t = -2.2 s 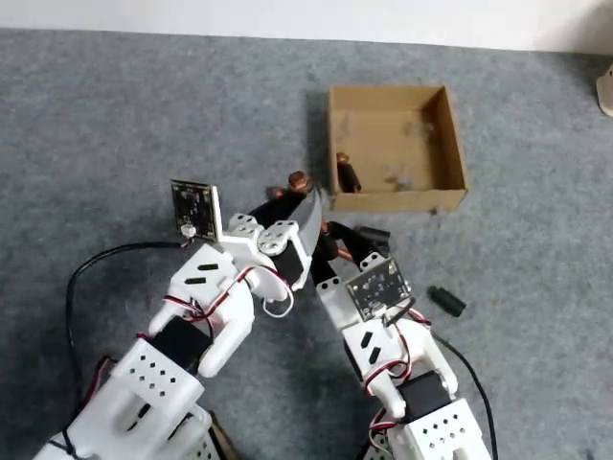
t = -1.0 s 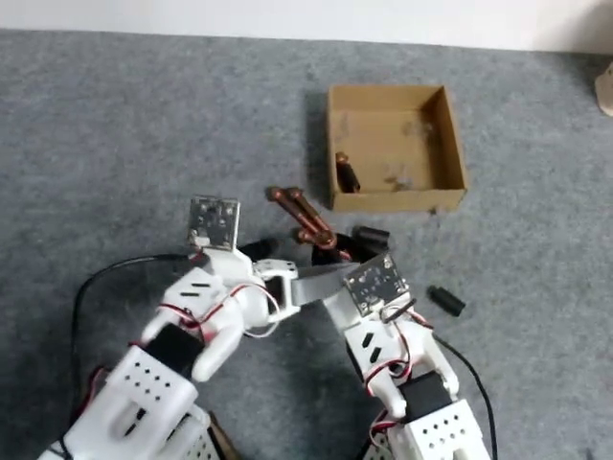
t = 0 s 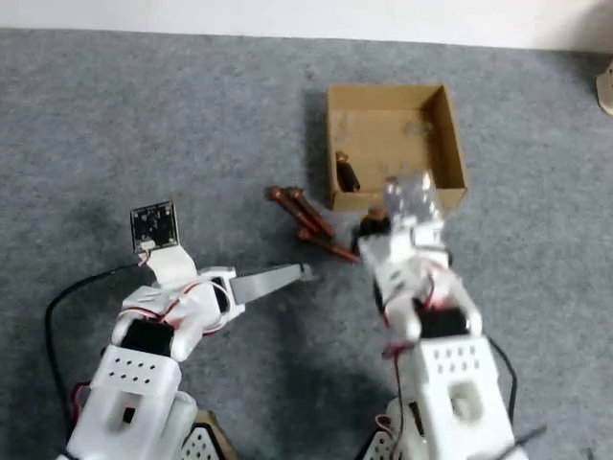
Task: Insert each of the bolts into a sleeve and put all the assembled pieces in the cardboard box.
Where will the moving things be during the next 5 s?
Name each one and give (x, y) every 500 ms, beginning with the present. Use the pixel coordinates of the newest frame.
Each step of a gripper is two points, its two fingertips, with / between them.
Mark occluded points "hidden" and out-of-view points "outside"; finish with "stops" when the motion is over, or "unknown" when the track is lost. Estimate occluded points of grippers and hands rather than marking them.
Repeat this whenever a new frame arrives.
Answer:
copper bolt: (376, 226) (374, 168) hidden hidden (361, 171) stops
black sleeve: (374, 227) (373, 169) hidden hidden (361, 171) stops
black sleeve: hidden (446, 301) hidden hidden (446, 301) (446, 301) (446, 301) hidden hidden hidden (415, 270)
left gripper: (196, 268)/(304, 269) (196, 268)/(303, 267) (196, 268)/(303, 267) (196, 268)/(303, 267) (196, 268)/(303, 267) (196, 268)/(303, 267) (196, 268)/(303, 267) (196, 267)/(303, 266) (196, 264)/(303, 260) (209, 243)/(292, 234) (234, 218)/(282, 208)
right gripper: (362, 228)/(385, 224) (361, 171)/(383, 167) (350, 172)/(374, 169) (369, 176)/(399, 172) (392, 204)/(428, 194) (421, 264)/(457, 243) (436, 303)/(467, 279) (433, 311)/(459, 289) (439, 309)/(455, 292) (427, 298)/(445, 286) (409, 281)/(430, 274)

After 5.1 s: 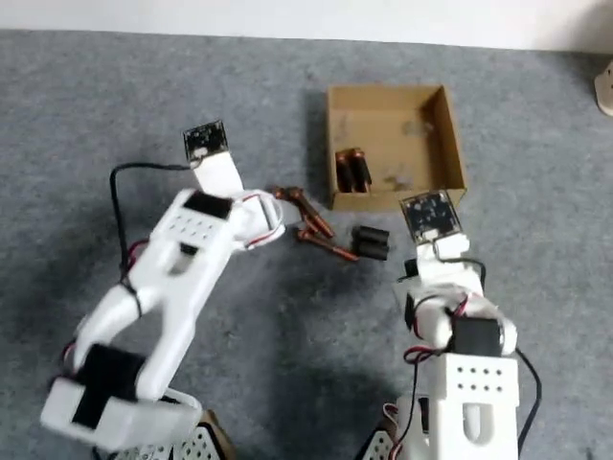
copper bolt: (293, 210) (293, 210) (293, 210) (281, 227) (281, 227) (284, 249) (276, 208) (259, 188) (294, 217) (303, 224) (300, 225)
copper bolt: (327, 245) (327, 245) (327, 245) (311, 267) (315, 276) (315, 276) (315, 276) (315, 276) (315, 276) (315, 276) hidden
black sleeve: (415, 270) (421, 265) (423, 262) (423, 262) (421, 264) (404, 268) (332, 252) (332, 242) (324, 249) (321, 251) (318, 250)
left gripper: (239, 213)/(280, 203) (263, 217)/(292, 199) (268, 220)/(295, 201) (265, 219)/(280, 209) (265, 219)/(280, 209) (274, 237)/(291, 233) (271, 203)/(288, 198) (253, 181)/(275, 173) (284, 207)/(306, 202) (289, 210)/(311, 207) (285, 210)/(313, 208)
right gripper: (405, 278)/(427, 272) (409, 271)/(432, 267) (412, 265)/(435, 263) (412, 265)/(435, 263) (410, 268)/(433, 264) (392, 274)/(415, 269) (322, 258)/(343, 247) (321, 245)/(343, 236) (313, 252)/(333, 240) (309, 254)/(329, 241) (306, 255)/(327, 241)

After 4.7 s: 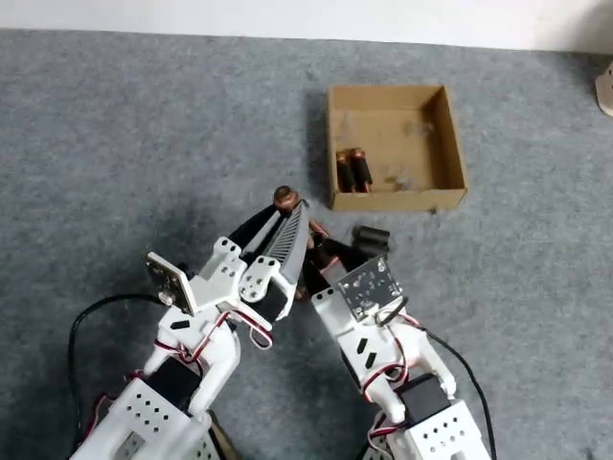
copper bolt: (298, 220) (301, 228) (305, 235) (322, 243) (355, 251) (364, 206) (372, 165) hidden hidden hidden hidden
black sleeve: (320, 251) (317, 249) (314, 248) (323, 248) (355, 254) (364, 208) (371, 165) hidden hidden hidden hidden
left gripper: (283, 205)/(305, 201) (286, 213)/(319, 213) (289, 221)/(333, 225) (293, 230)/(353, 254) (268, 223)/(347, 256) (255, 218)/(338, 246) stops
right gripper: (306, 255)/(328, 241) (305, 255)/(326, 241) (304, 254)/(325, 241) (314, 252)/(336, 239) (344, 261)/(367, 251) (353, 216)/(376, 207) (361, 173)/(384, 167) (364, 168)/(389, 163) (378, 218)/(391, 185) (384, 251)/(390, 204) (377, 258)/(384, 216)

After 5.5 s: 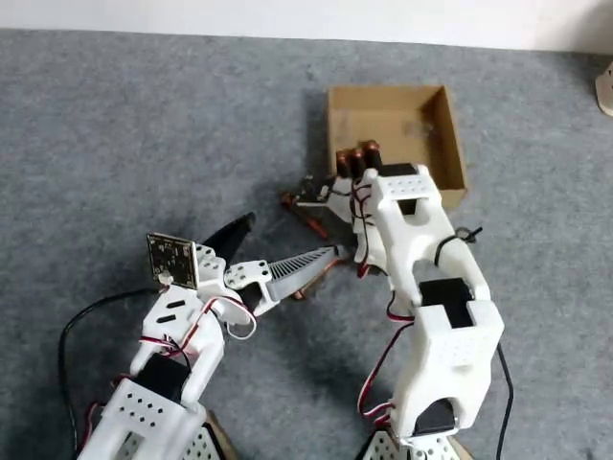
black sleeve: hidden hidden hidden hidden hidden (405, 236) (407, 241) (409, 246) (408, 249) (408, 249) (402, 253)
left gripper: (253, 217)/(337, 249) (253, 217)/(337, 249) (253, 217)/(337, 249) (253, 217)/(337, 249) (252, 220)/(337, 249) (251, 225)/(337, 248) (251, 232)/(341, 236) (252, 236)/(337, 248) (254, 239)/(326, 280) (282, 256)/(328, 320) (299, 265)/(322, 301)
right gripper: (371, 264)/(377, 229) (366, 248)/(384, 213) (367, 256)/(381, 223) (366, 260)/(376, 239) (372, 256)/(386, 239) (386, 248)/(406, 240) (395, 246)/(420, 245) (395, 249)/(421, 250) (395, 252)/(420, 252) (395, 252)/(420, 253) (389, 256)/(414, 256)

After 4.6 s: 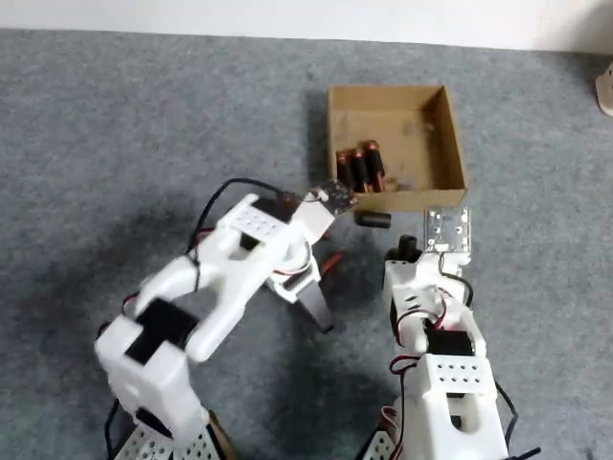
copper bolt: (315, 276) (314, 274) (307, 271) (254, 249) (173, 215) (185, 222) (188, 223) (188, 223) (188, 223) hidden (188, 223)
black sleeve: (408, 249) (400, 254) stops
left gripper: (289, 261)/(329, 328) (302, 265)/(320, 294) (300, 264)/(311, 278) (249, 248)/(258, 250) (170, 223)/(175, 206) (164, 249)/(226, 191) (132, 216)/(214, 221) (140, 206)/(206, 240) (163, 205)/(204, 264) (179, 202)/(194, 276) (185, 199)/(188, 270)
right gripper: (395, 252)/(420, 253) (388, 258)/(413, 257) stops

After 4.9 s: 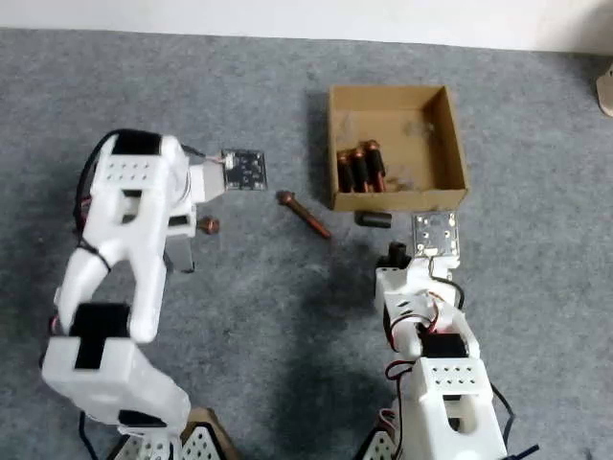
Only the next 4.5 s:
copper bolt: (188, 223) (188, 223) (188, 221) (186, 219) hidden hidden (249, 189) (264, 192) (282, 196) (300, 199)
black sleeve: (397, 256) (394, 256) (394, 256) (386, 257) (366, 260) (337, 275) (332, 288) (326, 274) (317, 253) (308, 233)
left gripper: (184, 198)/(187, 271) (192, 201)/(195, 263) (195, 209)/(197, 234) (195, 209)/(197, 226) (212, 201)/(216, 217) (233, 211)/(240, 227) (241, 191)/(257, 197) (256, 187)/(275, 188) (275, 189)/(293, 188) (294, 191)/(310, 187)
right gripper: (385, 260)/(410, 259) (382, 260)/(407, 259) (381, 260)/(406, 259) (374, 261)/(398, 259) (354, 265)/(377, 260) (327, 283)/(349, 274) (322, 297)/(344, 286) (316, 282)/(336, 270) (308, 261)/(327, 248) (300, 240)/(318, 225)

